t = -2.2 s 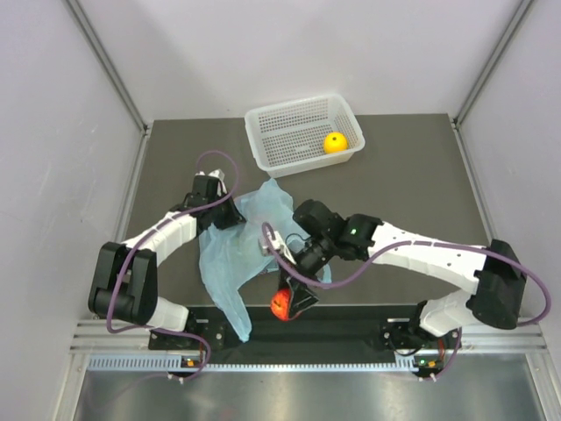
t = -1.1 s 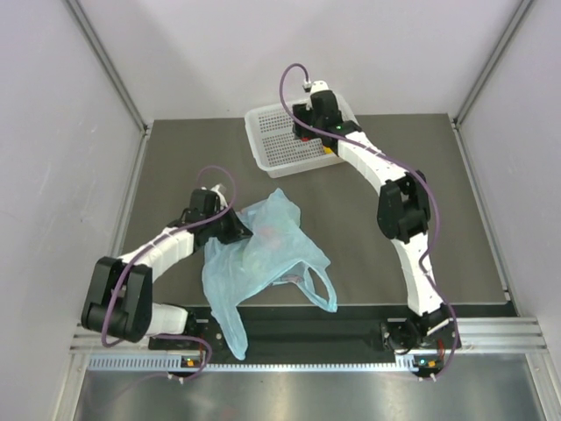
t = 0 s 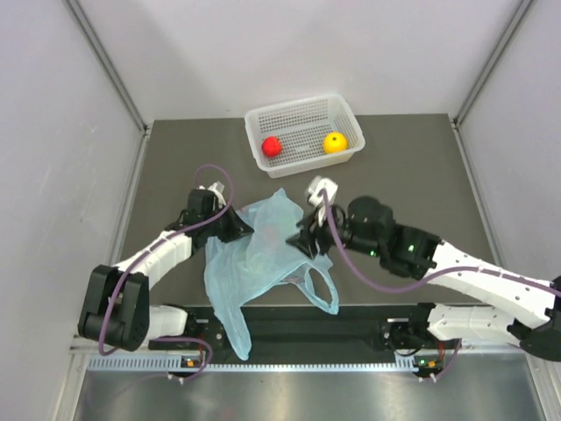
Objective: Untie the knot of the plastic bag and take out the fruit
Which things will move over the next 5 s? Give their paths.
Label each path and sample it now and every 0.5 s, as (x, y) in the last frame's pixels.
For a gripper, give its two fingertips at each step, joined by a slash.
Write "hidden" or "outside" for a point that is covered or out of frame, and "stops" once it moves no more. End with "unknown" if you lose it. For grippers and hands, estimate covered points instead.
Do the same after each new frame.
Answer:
light blue plastic bag: (261, 257) (258, 259) (255, 263) (251, 266) (249, 268) (250, 267) (252, 265) (256, 263) (258, 262) stops
green pear: hidden hidden hidden hidden hidden hidden hidden (267, 287) (287, 155) (300, 137) (304, 139)
orange-red peach: (268, 234) (267, 236) (266, 239) hidden hidden hidden hidden hidden (273, 244) stops
robot's left gripper: (252, 230)/(252, 230) (251, 236)/(251, 236) (249, 243)/(249, 243) (249, 249)/(249, 249) (250, 249)/(250, 249) (252, 247)/(252, 247) (252, 246)/(252, 246) (253, 242)/(253, 242) (253, 241)/(253, 241) stops
robot's right gripper: (287, 238)/(296, 224) (273, 303)/(273, 302) (262, 307)/(268, 298) (236, 293)/(259, 268) (235, 287)/(258, 265) (239, 277)/(255, 264) (258, 314)/(267, 294) (271, 304)/(266, 280) (278, 142)/(297, 135) (289, 123)/(308, 120) (291, 141)/(309, 137)

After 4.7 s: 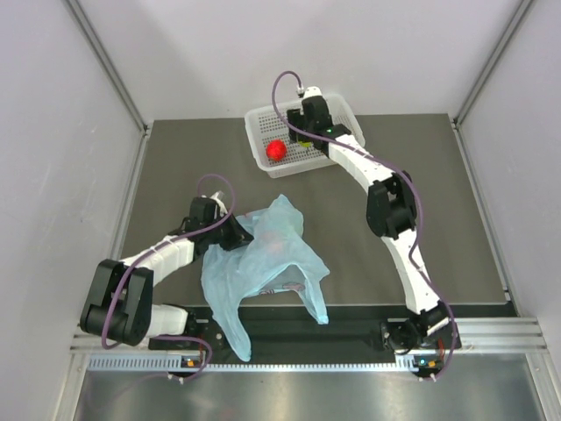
light blue plastic bag: (259, 261) (260, 261) (261, 261) (262, 260) (262, 260) (263, 261) (263, 263) (263, 263) (266, 262) (269, 261) (272, 260)
green pear: (304, 138) (303, 139) (309, 142) (314, 145) (314, 145) (314, 145) (314, 145) (314, 145) hidden hidden hidden
orange-red peach: (273, 244) (274, 244) (276, 243) (277, 243) (279, 242) (280, 242) hidden hidden hidden hidden (278, 141)
robot's left gripper: (255, 239)/(255, 239) (255, 238)/(255, 238) (256, 238)/(256, 238) (258, 237)/(258, 237) (262, 238)/(262, 238) (262, 238)/(262, 238) (264, 240)/(264, 240) (265, 243)/(265, 243) (266, 241)/(266, 241) stops
robot's right gripper: (291, 134)/(310, 131) (290, 138)/(307, 135) (288, 132)/(314, 127) (304, 200)/(309, 194) (282, 326)/(282, 326) (271, 287)/(278, 280) (273, 260)/(297, 248) (273, 246)/(290, 239) (276, 290)/(286, 275) (293, 312)/(284, 290) (275, 149)/(292, 139)

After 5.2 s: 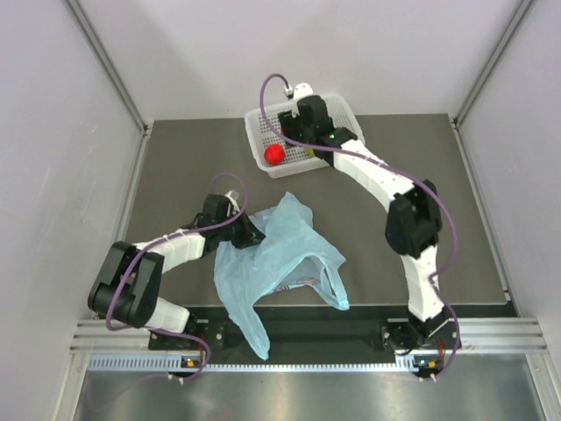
light blue plastic bag: (272, 260) (272, 260) (273, 258) (278, 254) (272, 249) (268, 248) (265, 251) (263, 254) (268, 255) (276, 254) (282, 255)
green apple: hidden hidden hidden hidden hidden hidden hidden hidden (295, 287) (295, 233) hidden
robot's left gripper: (267, 238)/(267, 238) (267, 238)/(267, 238) (267, 237)/(267, 237) (269, 218)/(269, 218) (263, 204)/(263, 204) (257, 200)/(257, 200) (258, 218)/(258, 218) (258, 234)/(258, 234) (259, 232)/(259, 232) (261, 232)/(261, 232) (265, 230)/(265, 230)
robot's right gripper: (286, 136)/(303, 129) (289, 143)/(305, 137) (284, 144)/(309, 134) (309, 169)/(337, 153) (306, 292)/(319, 263) (297, 321)/(307, 296) (269, 287)/(292, 266) (266, 265)/(292, 249) (276, 270)/(288, 260) (290, 281)/(294, 263) (291, 129)/(306, 124)

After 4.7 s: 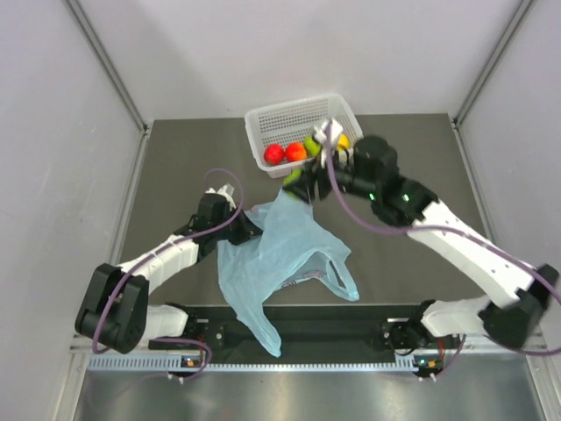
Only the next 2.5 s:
green pear: (314, 145) (314, 145) (315, 140) (321, 134) stops
green apple: (295, 182) hidden (314, 153) stops
robot's left gripper: (263, 232)/(263, 232) (266, 226)/(266, 226) (259, 223)/(271, 219) (252, 215)/(273, 211) (245, 205)/(267, 207) (238, 203)/(260, 209)
robot's right gripper: (285, 184)/(296, 170) (299, 130)/(314, 126) (295, 128)/(321, 122) (313, 116)/(343, 108) (359, 177)/(390, 166) (397, 212)/(430, 200)

